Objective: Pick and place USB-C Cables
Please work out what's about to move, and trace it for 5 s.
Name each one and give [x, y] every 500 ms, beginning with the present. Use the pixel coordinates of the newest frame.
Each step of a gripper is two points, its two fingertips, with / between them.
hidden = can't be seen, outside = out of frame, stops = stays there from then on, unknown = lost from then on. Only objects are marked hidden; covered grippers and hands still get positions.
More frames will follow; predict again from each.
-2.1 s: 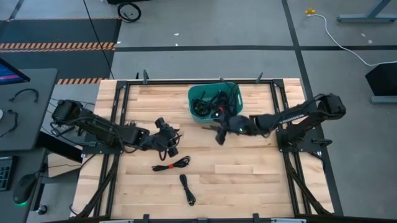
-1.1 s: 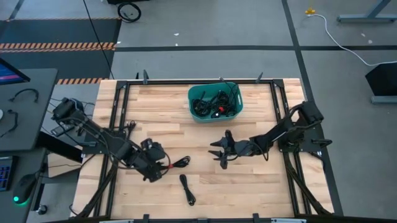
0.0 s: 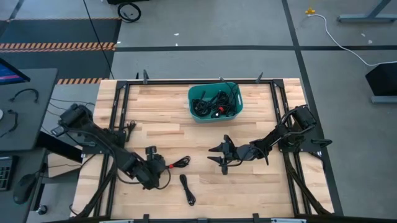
black cable with red tie: [172, 165] [172, 165] [184, 155] [191, 129] [199, 102] [204, 101] [209, 105] stops
bundled black cable: [187, 190] [187, 190] [187, 190] [187, 190] [187, 190] [187, 190] [187, 190] [187, 190] [187, 190] [186, 190] [205, 166]
robot's left gripper: [163, 162]/[164, 170] [169, 166]/[170, 171] [181, 160]/[181, 161] [209, 111]/[210, 112] [201, 100]/[203, 101] [201, 103]/[203, 103] [201, 100]/[206, 103] [182, 129]/[184, 135] [160, 146]/[163, 151] [158, 142]/[162, 148] [161, 148]/[164, 153]
robot's right gripper: [207, 157]/[208, 151] [208, 160]/[209, 153] [227, 156]/[228, 150] [230, 150]/[232, 145] [230, 151]/[232, 145] [230, 151]/[232, 145] [230, 151]/[232, 146] [222, 162]/[223, 156] [191, 177]/[194, 167] [182, 192]/[187, 182] [205, 174]/[206, 171]

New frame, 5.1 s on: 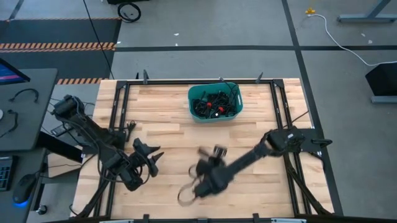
bundled black cable: [210, 160] hidden [218, 103] stops
small bundled black cable: [130, 131] [130, 131] [130, 131] hidden [130, 131] [130, 131] [135, 134] [165, 143] [210, 122] [208, 102] [204, 101]
robot's left gripper: [161, 148]/[164, 153] [160, 147]/[163, 152] [161, 142]/[165, 146] [142, 125]/[147, 128] [131, 116]/[138, 120] [127, 126]/[134, 129] [132, 131]/[134, 131] [167, 145]/[168, 146] [219, 114]/[219, 115] [207, 91]/[208, 92] [203, 90]/[208, 92]
robot's right gripper: [211, 160]/[211, 158] [212, 106]/[214, 104] [216, 102]/[222, 99] [213, 108]/[221, 100] [212, 147]/[216, 138] [211, 165]/[213, 154] [224, 175]/[226, 162] [233, 177]/[234, 165] [235, 159]/[239, 150] [239, 151]/[243, 143] [238, 151]/[242, 144]

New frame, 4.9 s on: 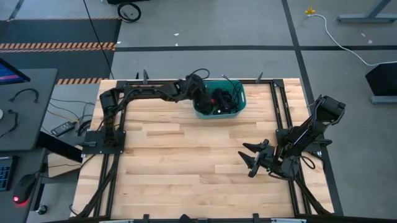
robot's left gripper: [202, 90]/[206, 91] [204, 90]/[210, 96] [190, 139]/[192, 143] [173, 142]/[173, 143] [150, 125]/[150, 126] [148, 126]/[148, 126] [149, 125]/[149, 125] [152, 123]/[152, 123] [154, 127]/[154, 127] [155, 125]/[155, 127] [154, 131]/[154, 132]
robot's right gripper: [238, 151]/[242, 144] [238, 155]/[240, 147] [235, 169]/[235, 168] [233, 145]/[233, 145] [249, 123]/[249, 123] [251, 128]/[251, 128] stops

